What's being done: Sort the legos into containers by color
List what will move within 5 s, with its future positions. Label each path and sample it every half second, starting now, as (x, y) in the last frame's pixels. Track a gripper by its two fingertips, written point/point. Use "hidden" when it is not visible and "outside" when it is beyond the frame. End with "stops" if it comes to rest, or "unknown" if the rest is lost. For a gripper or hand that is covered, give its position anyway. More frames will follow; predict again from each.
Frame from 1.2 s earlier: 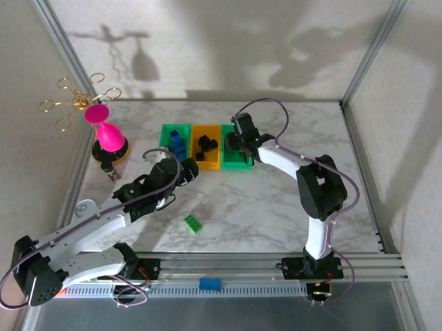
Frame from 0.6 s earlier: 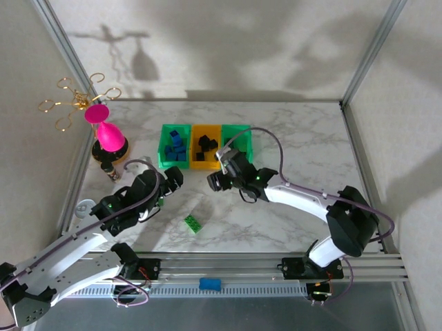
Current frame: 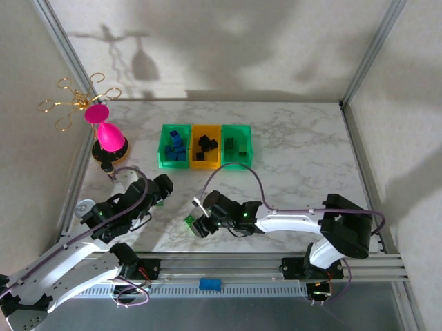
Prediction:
long green lego brick: (193, 223) (193, 223) (193, 223) (199, 199) (231, 152) (233, 144) stops
robot's left gripper: (142, 193)/(164, 179) (140, 194)/(162, 180) (140, 194)/(162, 180) (143, 191)/(166, 178) (157, 179)/(180, 168) (167, 170)/(190, 161) (166, 168)/(189, 158) (160, 169)/(183, 159) (139, 177)/(163, 165) (132, 181)/(156, 167) (129, 181)/(152, 166)
robot's right gripper: (193, 226)/(206, 213) (190, 232)/(202, 219) (193, 227)/(199, 221) (198, 205)/(204, 201) (230, 160)/(237, 159) (236, 142)/(243, 141) (233, 142)/(243, 141) (214, 148)/(228, 143) (179, 198)/(190, 186) (158, 211)/(166, 196) (152, 209)/(158, 195)

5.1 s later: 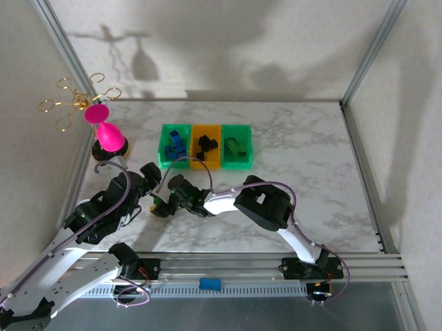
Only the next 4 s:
small green lego brick: (158, 201) (158, 201) (171, 183) (200, 161) (234, 143) hidden (242, 148) stops
robot's left gripper: (128, 181)/(151, 166) (127, 180)/(149, 166) (126, 180)/(149, 165) (141, 170)/(165, 158) (159, 165)/(182, 155) (156, 167)/(180, 158) (131, 169)/(156, 158) (114, 171)/(138, 161) (120, 159)/(144, 153)
robot's right gripper: (152, 208)/(157, 196) (153, 204)/(156, 198) (158, 198)/(161, 191) (204, 148)/(210, 144) (233, 143)/(240, 141) (230, 138)/(243, 136) (287, 140)/(312, 146) (308, 161)/(331, 169) (297, 159)/(321, 162)

